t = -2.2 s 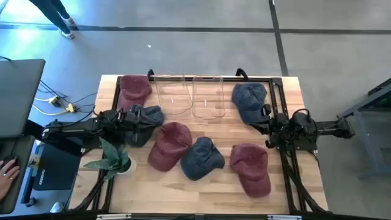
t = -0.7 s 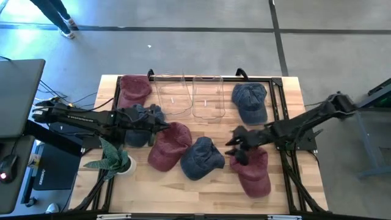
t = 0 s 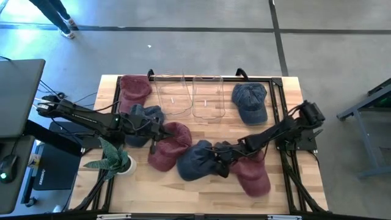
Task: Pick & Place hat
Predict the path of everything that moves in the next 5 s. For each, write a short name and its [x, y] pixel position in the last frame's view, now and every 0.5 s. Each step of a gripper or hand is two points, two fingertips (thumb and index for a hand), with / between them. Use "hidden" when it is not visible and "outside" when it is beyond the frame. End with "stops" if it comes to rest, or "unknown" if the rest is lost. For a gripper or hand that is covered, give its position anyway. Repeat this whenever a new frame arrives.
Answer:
navy blue baseball cap: [198, 161] [198, 159] [208, 171] [212, 176] [217, 175] [211, 171] [202, 168] [200, 163] [202, 165] [204, 157] [206, 152]
robot's left gripper: [177, 137]/[177, 137] [186, 141]/[186, 141] [206, 147]/[206, 149] [208, 154]/[203, 163] [211, 168]/[209, 175] [213, 157]/[213, 158] [205, 157]/[205, 157] [200, 163]/[200, 164] [205, 156]/[205, 156] [203, 146]/[203, 146] [193, 149]/[193, 149]
robot's right gripper: [211, 168]/[213, 163] [212, 164]/[212, 163] [220, 165]/[220, 165] [223, 167]/[222, 167] [222, 163]/[222, 163] [219, 157]/[219, 156] [218, 165]/[218, 164] [223, 165]/[223, 156] [217, 151]/[213, 139] [215, 152]/[209, 143] [209, 147]/[208, 146]

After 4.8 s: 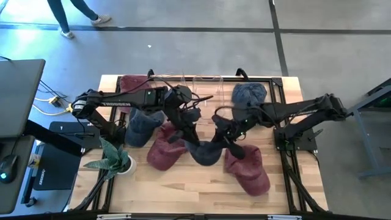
navy blue baseball cap: [205, 152] [208, 152] [214, 146] [213, 148] [206, 151] [203, 152] [201, 150] [201, 149] [203, 151] [204, 154] [205, 155]
robot's left gripper: [198, 146]/[198, 146] [197, 150]/[192, 155] [204, 147]/[199, 156] [202, 152]/[201, 153] [199, 152]/[199, 153] [200, 143]/[200, 143] [196, 146]/[196, 146] [197, 145]/[197, 145] [194, 153]/[193, 154] [202, 157]/[195, 162] [193, 160]/[189, 162]
robot's right gripper: [210, 151]/[209, 150] [208, 145]/[208, 145] [209, 138]/[209, 138] [218, 143]/[218, 143] [222, 148]/[220, 144] [220, 160]/[212, 152] [218, 154]/[214, 148] [215, 155]/[212, 150] [217, 154]/[217, 154] [218, 154]/[218, 154] [221, 158]/[221, 158]

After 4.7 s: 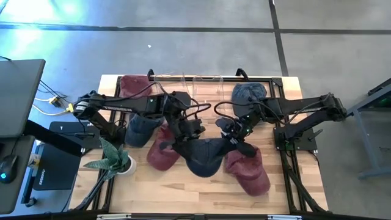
navy blue baseball cap: [205, 155] [205, 155] [205, 155] [205, 154] [206, 154] [208, 153] [210, 153] [210, 151] [211, 148] [210, 149] [210, 151]
robot's left gripper: [197, 160]/[191, 163] [193, 160]/[189, 162] [192, 155]/[191, 156] [200, 147]/[200, 147] [197, 147]/[197, 147] [197, 146]/[197, 146] [200, 145]/[195, 148] [202, 143]/[200, 143] [203, 141]/[203, 141] [202, 142]/[202, 142] [201, 144]/[197, 146]
robot's right gripper: [219, 155]/[219, 155] [221, 157]/[221, 157] [223, 156]/[223, 156] [225, 160]/[220, 155] [237, 166]/[227, 161] [230, 161]/[227, 159] [228, 158]/[228, 157] [227, 157]/[227, 157] [234, 156]/[226, 152] [230, 155]/[224, 151] [227, 153]/[226, 152]

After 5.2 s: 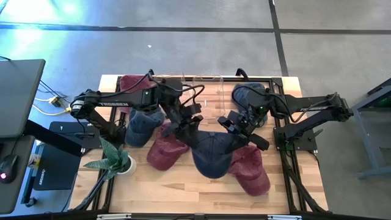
navy blue baseball cap: [213, 153] [213, 153] [212, 152] [209, 151] [209, 150] [209, 145] [209, 118] [209, 94] [211, 86] [210, 92] [209, 94]
robot's left gripper: [201, 146]/[196, 149] [197, 148]/[193, 151] [196, 153]/[191, 155] [192, 152]/[192, 152] [194, 150]/[194, 150] [200, 140]/[200, 140] [207, 111]/[207, 111] [205, 87]/[205, 87] [208, 86]/[208, 86] [205, 88]/[204, 93] [203, 91]/[203, 92]
robot's right gripper: [227, 153]/[226, 152] [225, 152]/[225, 151] [224, 150]/[224, 150] [226, 153]/[226, 152] [231, 155]/[226, 152] [228, 141]/[228, 141] [221, 107]/[221, 107] [218, 89]/[218, 89] [219, 80]/[219, 80] [220, 91]/[220, 91] [219, 97]/[218, 93]

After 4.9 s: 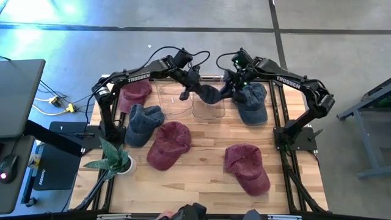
navy blue baseball cap: [210, 94] [209, 93] [209, 98] [210, 102] [210, 103] stops
robot's left gripper: [203, 91]/[203, 92] [203, 91]/[203, 92] [201, 95]/[200, 97] [206, 93]/[202, 99] [209, 100]/[205, 105] [205, 95]/[205, 95] [209, 91]/[206, 94] [214, 99]/[209, 106] [208, 108]/[205, 110] [208, 105]/[207, 105] [207, 100]/[206, 101]
robot's right gripper: [221, 98]/[220, 95] [211, 96]/[212, 89] [212, 96]/[212, 95] [212, 98]/[212, 98] [213, 99]/[213, 99] [217, 103]/[214, 100] [214, 103]/[214, 103] [215, 101]/[215, 101] [216, 103]/[216, 103] [220, 112]/[217, 106] [218, 110]/[218, 109]

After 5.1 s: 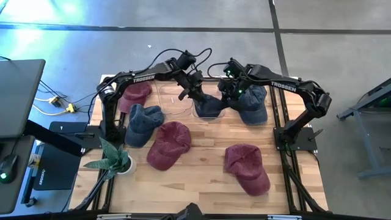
navy blue baseball cap: [210, 106] [211, 106] [210, 105] [210, 92] [208, 84] [206, 83] [206, 83] [206, 84] [206, 84] stops
hand on the left: outside outside outside outside [171, 211]/[162, 198] [172, 213]/[162, 199] [172, 213]/[163, 201] [179, 208]/[169, 198] [189, 203]/[179, 194] [190, 207]/[182, 196] [191, 207]/[183, 196]
robot's left gripper: [206, 100]/[205, 101] [201, 104]/[197, 108] [197, 105]/[196, 106] [198, 89]/[198, 89] [197, 78]/[197, 78] [197, 75]/[197, 76] [192, 68]/[193, 71] [197, 58]/[198, 61] [204, 58]/[205, 59] [208, 73]/[208, 73] [209, 71]/[209, 71]
robot's right gripper: [218, 109]/[218, 109] [219, 108]/[219, 108] [222, 104]/[222, 104] [219, 87]/[219, 87] [220, 82]/[220, 81] [219, 77]/[219, 74] [219, 74]/[221, 69] [222, 71]/[223, 67] [218, 81]/[219, 78] [214, 89]/[215, 87] [214, 92]/[215, 89]

